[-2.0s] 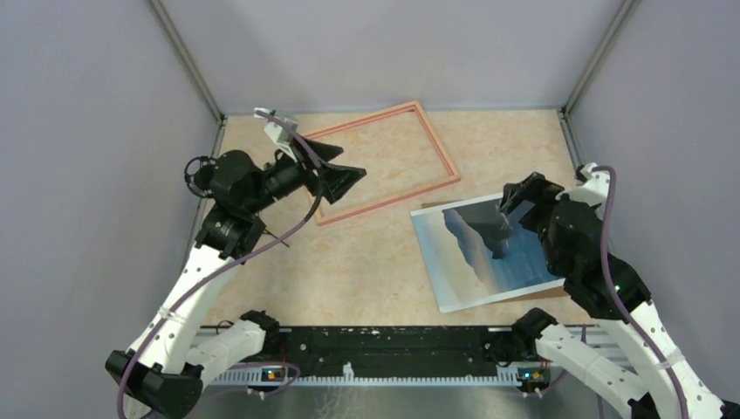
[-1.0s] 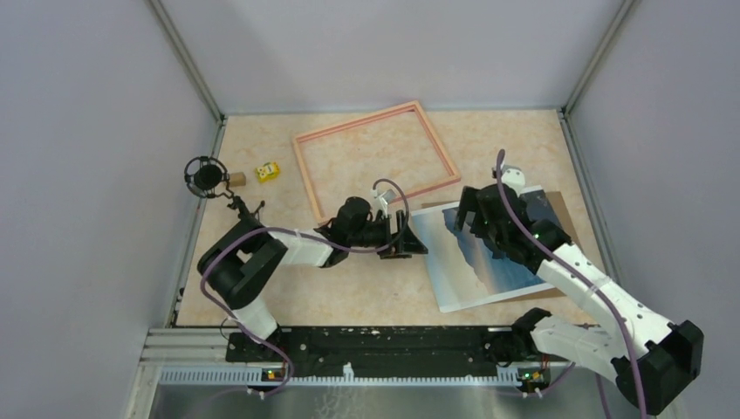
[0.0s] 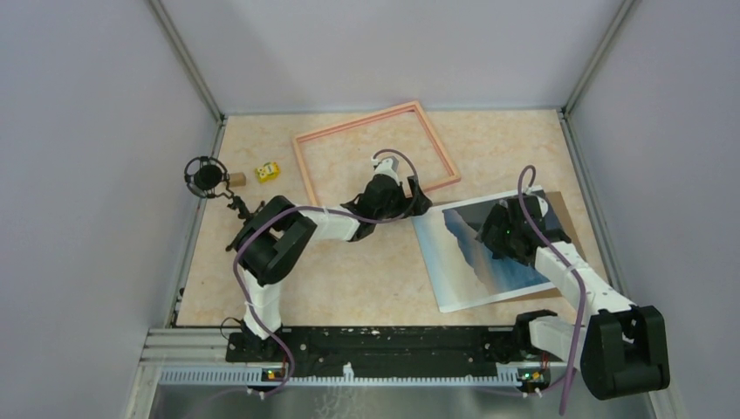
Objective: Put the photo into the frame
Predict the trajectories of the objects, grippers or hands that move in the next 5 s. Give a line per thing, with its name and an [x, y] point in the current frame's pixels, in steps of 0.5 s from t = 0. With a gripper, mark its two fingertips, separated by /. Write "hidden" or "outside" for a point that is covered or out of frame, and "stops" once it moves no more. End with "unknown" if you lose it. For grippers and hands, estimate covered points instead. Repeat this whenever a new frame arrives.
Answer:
clear glazing sheet: [493, 248] [493, 248] [493, 248] [493, 248] [493, 248] [493, 248] [478, 243] [452, 233] [427, 222] [402, 210] [380, 201]
robot's left gripper: [406, 206]/[430, 202] [410, 207]/[432, 205] [416, 208]/[436, 206] [419, 205]/[437, 205] [425, 208]/[434, 204] [432, 221]/[437, 216] [439, 216]/[439, 216] [395, 199]/[395, 199] [358, 191]/[358, 191] [346, 179]/[346, 179] [337, 181]/[337, 181]
robot's right gripper: [480, 237]/[509, 253] [480, 240]/[509, 256] [479, 243]/[508, 259] [479, 243]/[508, 258] [479, 242]/[508, 258] [478, 242]/[507, 258] [480, 243]/[509, 258] [470, 230]/[498, 244] [455, 220]/[478, 233] [468, 206]/[493, 221] [470, 155]/[491, 172]

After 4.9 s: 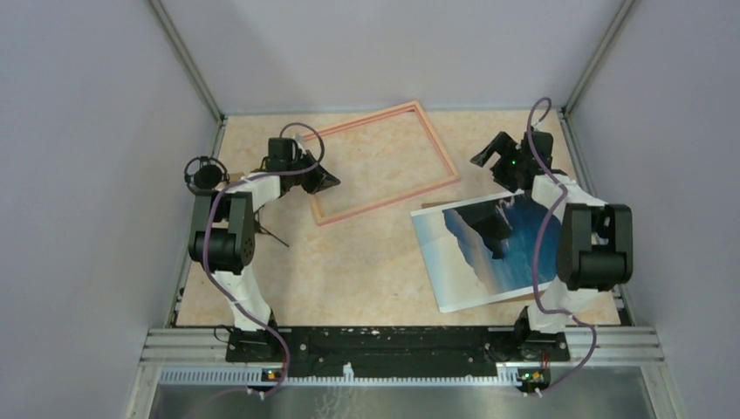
robot's left gripper: [338, 181]/[338, 181] [332, 189]/[332, 189] [330, 186]/[330, 186] [328, 184]/[332, 181] [315, 170]/[332, 160] [339, 168]/[356, 161] [346, 170]/[364, 164] [343, 172]/[361, 167] [345, 174]/[364, 168] [350, 182]/[368, 175] [349, 179]/[367, 172]
robot's right gripper: [472, 160]/[493, 177] [466, 161]/[484, 174] [465, 180]/[473, 193] [467, 183]/[469, 190] [462, 185]/[462, 185] [457, 185]/[457, 185] [457, 174]/[467, 186] [452, 182]/[460, 187] [448, 184]/[453, 189] [440, 173]/[443, 178] [437, 174]/[437, 174]

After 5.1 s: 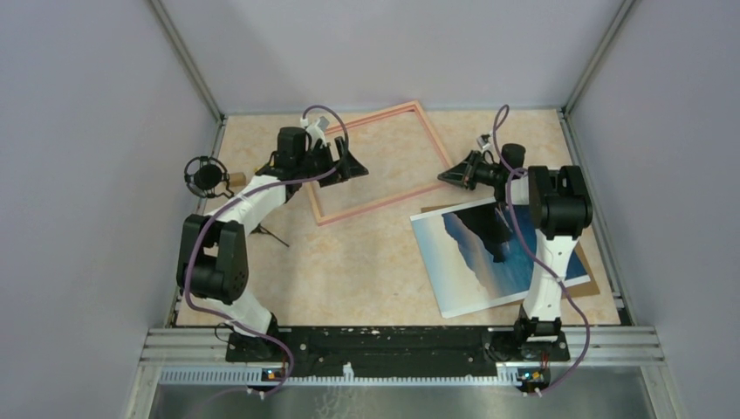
clear glazing sheet: [375, 199] [375, 191] [375, 183] [373, 177] [372, 172] [372, 167] [371, 163] stops
robot's right gripper: [437, 176]/[437, 176] [438, 161]/[438, 161] [432, 156]/[432, 156] [429, 153]/[429, 153] [427, 149]/[427, 149] [425, 146]/[425, 146] [422, 141]/[422, 141] [421, 144]/[421, 144] [420, 145]/[420, 146] [420, 146]/[429, 155] [435, 149]/[457, 156]

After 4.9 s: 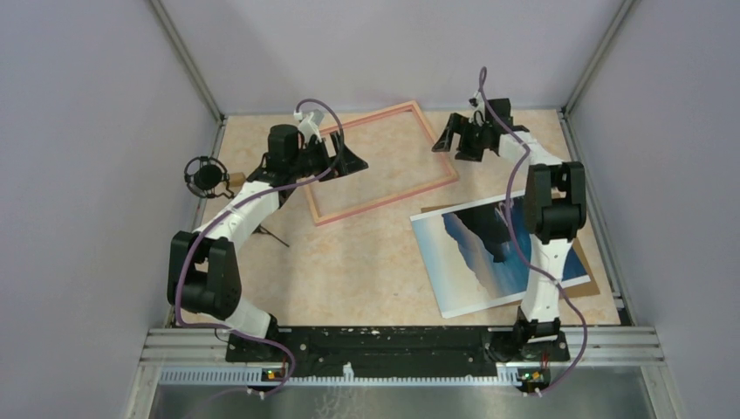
coastal landscape photo: [496, 251] [496, 251] [496, 251] [496, 251] [496, 251] [496, 251] [496, 250] [497, 249] [497, 245] [485, 226] [437, 209]
robot's left gripper: [349, 170]/[367, 164] [350, 170]/[368, 165] [371, 181]/[390, 180] [397, 235]/[417, 241] [413, 291]/[432, 292] [426, 299]/[441, 294] [442, 296]/[448, 293] [451, 286]/[455, 284] [449, 285]/[449, 285] [431, 237]/[431, 237] [384, 216]/[384, 216]
robot's right gripper: [432, 150]/[453, 157] [439, 157]/[461, 163] [438, 181]/[463, 187] [457, 230]/[486, 240] [468, 246]/[496, 262] [471, 241]/[498, 259] [470, 240]/[497, 257] [470, 240]/[497, 257] [473, 243]/[502, 258] [465, 214]/[496, 220] [402, 254]/[431, 230]

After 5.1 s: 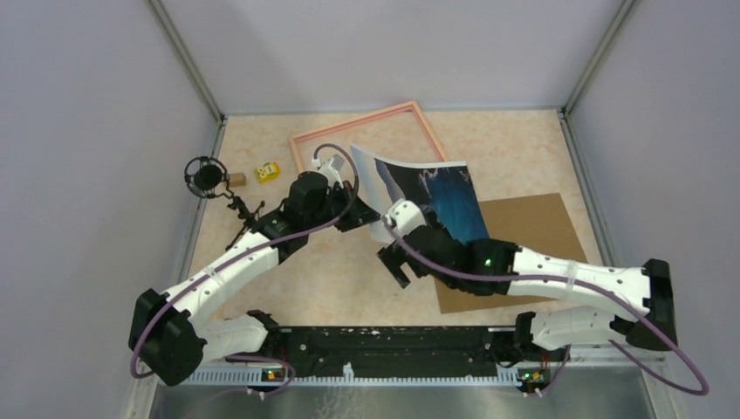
coastal landscape photo: [424, 205] [417, 206] [412, 205] [410, 191] [388, 154] [358, 151] [378, 182] [378, 174] [369, 169] [367, 161] [366, 160]
robot's left gripper: [380, 215]/[380, 215] [371, 211]/[371, 211] [369, 211]/[369, 211] [344, 147]/[367, 147] [251, 106]/[290, 116] [287, 131]/[323, 137] [296, 135]/[325, 140] stops
robot's right gripper: [393, 261]/[422, 235] [392, 247]/[412, 231] [394, 227]/[396, 225] [403, 202]/[403, 202] [363, 146]/[363, 146] [401, 138]/[401, 138] [426, 152]/[426, 152] [423, 161]/[423, 161] [412, 148]/[412, 148] [403, 147]/[403, 147] [388, 153]/[399, 162]

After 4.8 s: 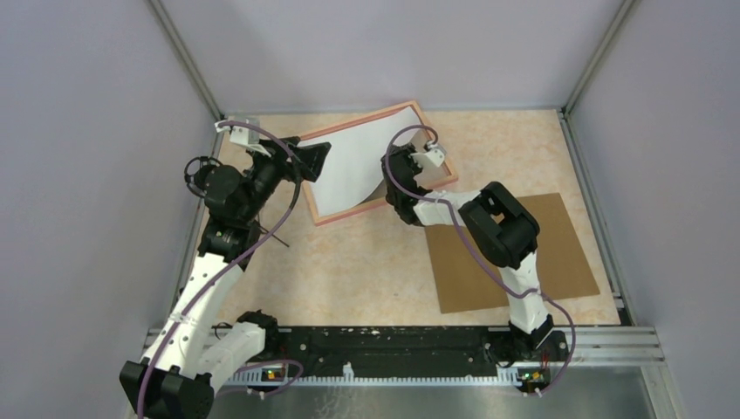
robot's left gripper: [300, 137]/[327, 142] [300, 137]/[327, 142] [301, 138]/[328, 143] [302, 138]/[328, 143] [303, 138]/[329, 143] [323, 145]/[346, 147] [402, 214]/[424, 218] [419, 261]/[444, 255] [420, 258]/[444, 249] [427, 254]/[450, 244] [432, 245]/[452, 232]
robot's right gripper: [393, 146]/[398, 152] [376, 162]/[395, 175] [373, 160]/[389, 174] [372, 164]/[391, 181] [381, 171]/[403, 186] [407, 156]/[434, 167] [493, 155]/[521, 171] [558, 189]/[580, 214] [555, 203]/[576, 227] [553, 201]/[574, 225] [550, 194]/[570, 218]

